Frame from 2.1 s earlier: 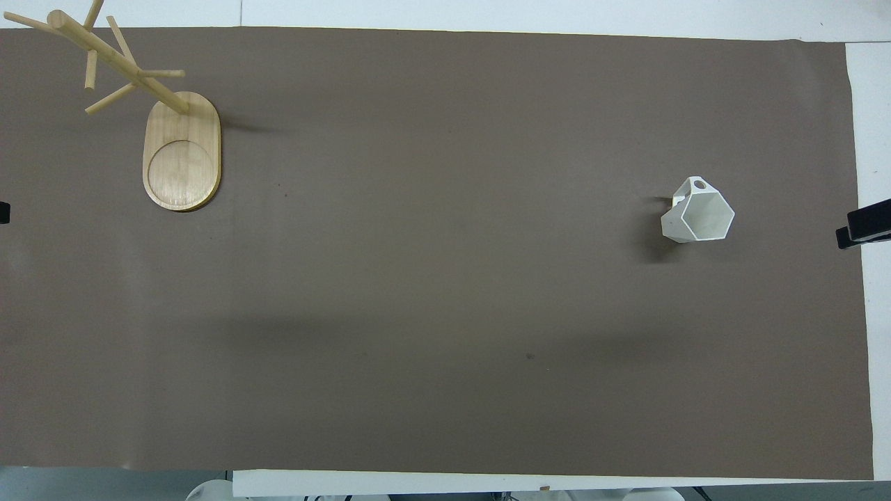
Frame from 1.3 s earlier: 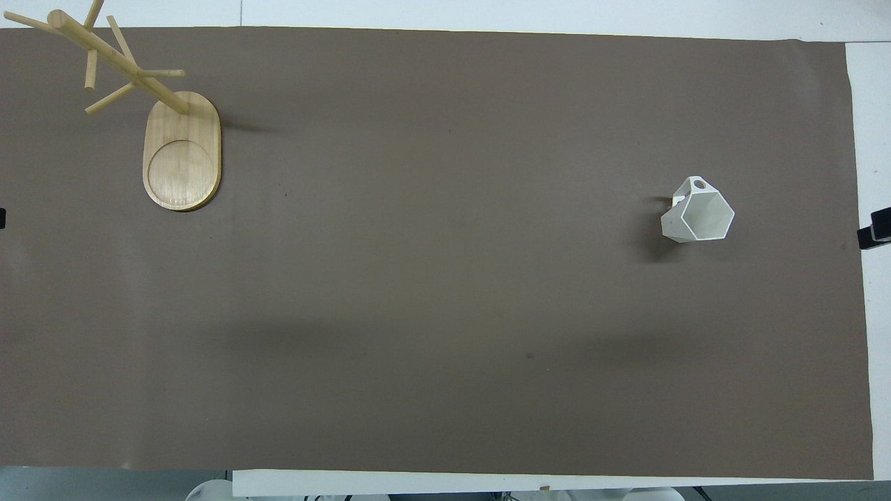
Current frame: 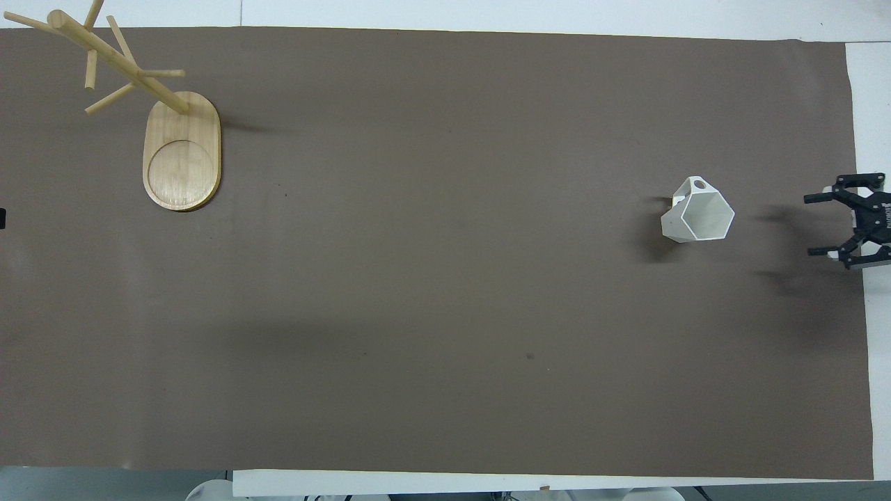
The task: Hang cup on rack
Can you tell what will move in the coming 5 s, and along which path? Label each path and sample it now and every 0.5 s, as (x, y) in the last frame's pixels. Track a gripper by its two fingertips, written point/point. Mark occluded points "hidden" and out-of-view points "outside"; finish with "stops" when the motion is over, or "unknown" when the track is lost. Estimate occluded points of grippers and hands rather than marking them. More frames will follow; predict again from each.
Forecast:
white hexagonal cup: (697, 213) (697, 213) (697, 216) (694, 216) (662, 204) (559, 172) (420, 156) (343, 175) (339, 164) (330, 171) (327, 173)
robot's left gripper: outside outside outside outside outside outside outside outside outside outside (126, 204)/(45, 213)
robot's right gripper: (800, 201)/(805, 249) (698, 198)/(705, 246) (688, 204)/(694, 252) (676, 202)/(683, 248) (647, 201)/(655, 241) (554, 156)/(563, 201) (388, 143)/(384, 190) (339, 159)/(332, 206) (332, 162)/(321, 207) stops

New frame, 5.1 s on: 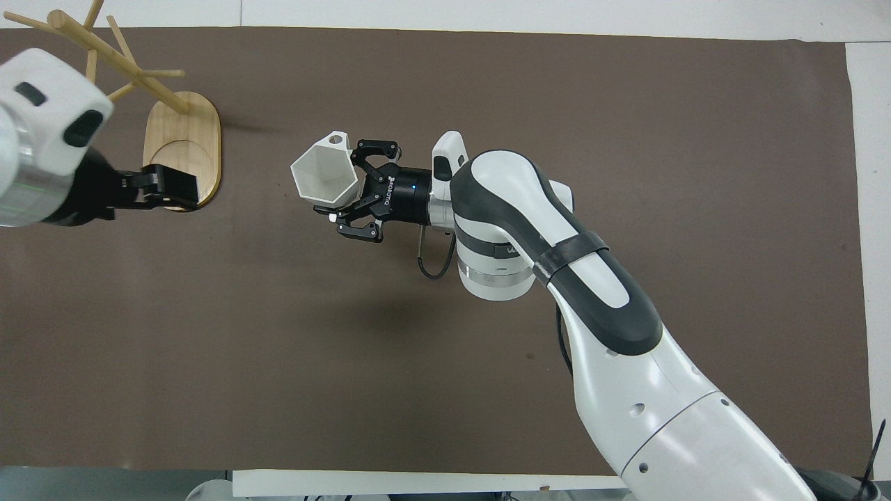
white hexagonal cup: (327, 173) (327, 173) (327, 173) (327, 173) (327, 172) (322, 168) (290, 141) (233, 106) (218, 112) (206, 111) (198, 98)
robot's left gripper: (184, 200)/(106, 209) (284, 176)/(215, 186) (308, 159)/(245, 169) (313, 170)/(276, 176) (303, 176)/(298, 177) (301, 175)/(297, 176) (258, 156)/(255, 157) (209, 121)/(207, 123) (195, 139)/(194, 141) (182, 129)/(181, 131) (181, 117)/(180, 119)
robot's right gripper: (327, 162)/(316, 207) (327, 162)/(316, 207) (327, 161)/(316, 207) (327, 162)/(316, 207) (328, 160)/(317, 205) (332, 152)/(320, 208) (416, 126)/(416, 184) (568, 138)/(580, 192) (691, 151)/(689, 209) (748, 175)/(701, 212) (798, 226)/(724, 226)

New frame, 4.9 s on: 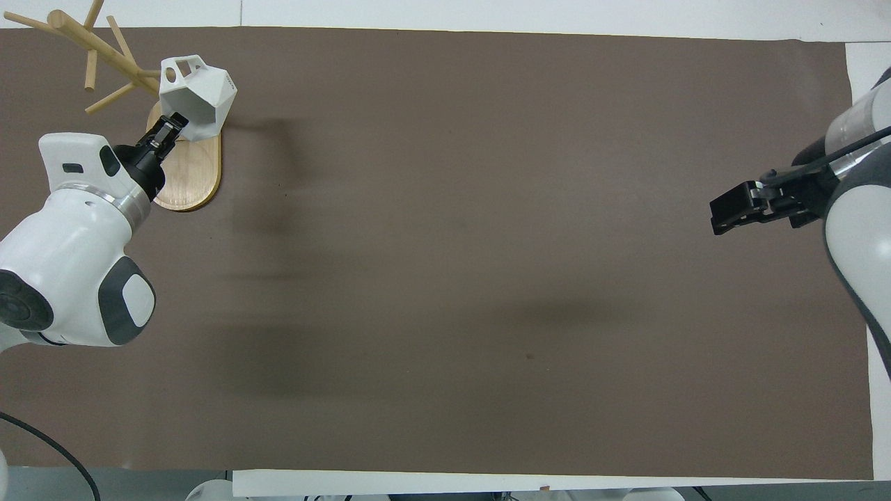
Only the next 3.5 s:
white hexagonal cup: (198, 97) (200, 99) (184, 95) (184, 97) (179, 96) stops
robot's left gripper: (178, 116)/(177, 118) (180, 116)/(179, 118) (165, 114)/(164, 116) (164, 104)/(156, 119) (165, 123)/(142, 157) (123, 208)/(69, 243) (54, 231)/outside (62, 202)/outside
robot's right gripper: (787, 218)/(715, 225) (805, 239)/(730, 230) (809, 240)/(735, 230) (816, 239)/(740, 229) (831, 241)/(756, 229) stops

